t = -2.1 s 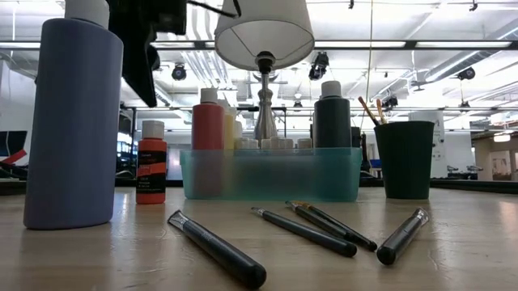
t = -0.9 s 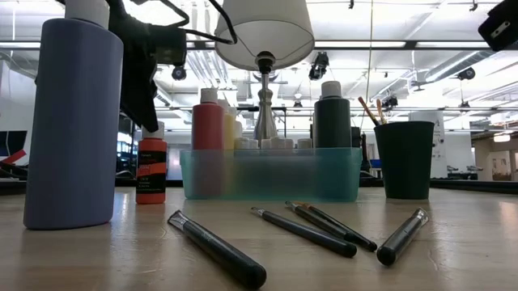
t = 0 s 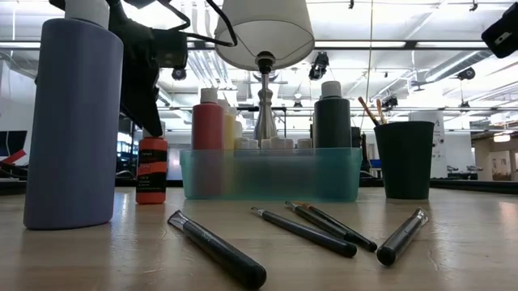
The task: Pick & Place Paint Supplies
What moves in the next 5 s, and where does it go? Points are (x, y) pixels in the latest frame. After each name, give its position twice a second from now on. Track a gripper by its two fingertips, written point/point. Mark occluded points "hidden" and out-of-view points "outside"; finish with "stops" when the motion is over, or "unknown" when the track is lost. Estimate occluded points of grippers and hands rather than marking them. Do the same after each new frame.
small orange paint bottle: (152, 162) (154, 158) (209, 128) (265, 98) (292, 104) (300, 132) (307, 156) (311, 164) stops
robot's left gripper: (160, 125)/(160, 120) (163, 119)/(163, 113) (222, 41)/(221, 29) (275, 49)/(276, 43) (289, 77)/(290, 74) (296, 102)/(298, 100) (303, 124)/(306, 124) (308, 130)/(311, 131) (310, 128)/(313, 129) (312, 123)/(315, 124) (299, 90)/(299, 89)

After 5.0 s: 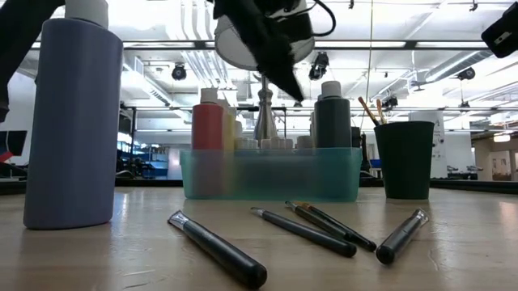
robot's left gripper: (299, 90)/(299, 89) (285, 102)/(285, 102) (292, 120)/(292, 120) (293, 129)/(293, 129) (294, 141)/(294, 141) (294, 137)/(294, 137) (294, 62)/(294, 62) outside outside outside outside

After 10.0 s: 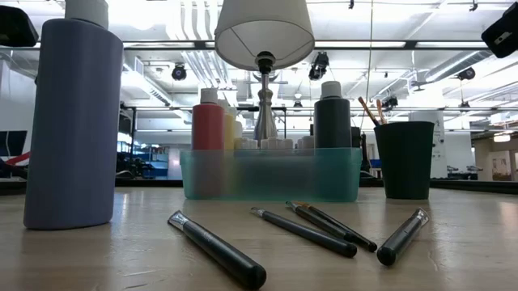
light green paint bottle: hidden hidden hidden hidden (26, 90) (99, 77) (169, 75) (204, 94) (239, 113) (257, 132) (258, 143)
robot's left gripper: outside outside outside outside (26, 36)/(13, 21) (113, 20)/(107, 4) (195, 3)/outside (241, 23)/(236, 17) (249, 63)/(245, 59) (257, 84)/(254, 82) (258, 96)/(254, 93)

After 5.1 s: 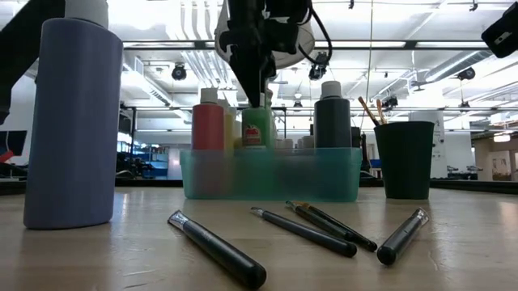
robot's left gripper: (257, 98)/(254, 96) (263, 103)/(259, 100) (264, 101)/(258, 97) (252, 62)/(245, 54) (228, 77)/(218, 70) (237, 79)/(229, 73) (246, 71)/(246, 71) (239, 104)/(239, 104) (246, 111)/(246, 111) (247, 118)/(247, 118) (242, 111)/(242, 111)

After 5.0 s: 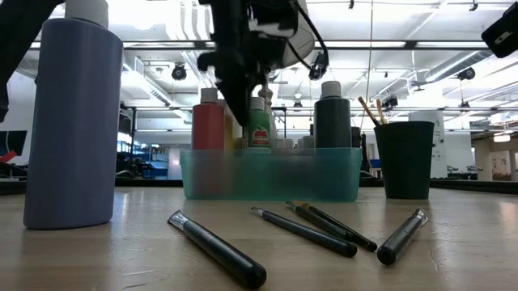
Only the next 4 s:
robot's left gripper: (242, 111)/(242, 111) outside outside outside (43, 6)/outside (36, 77)/outside (55, 92)/outside (121, 95)/(51, 75) (134, 100)/(43, 77)

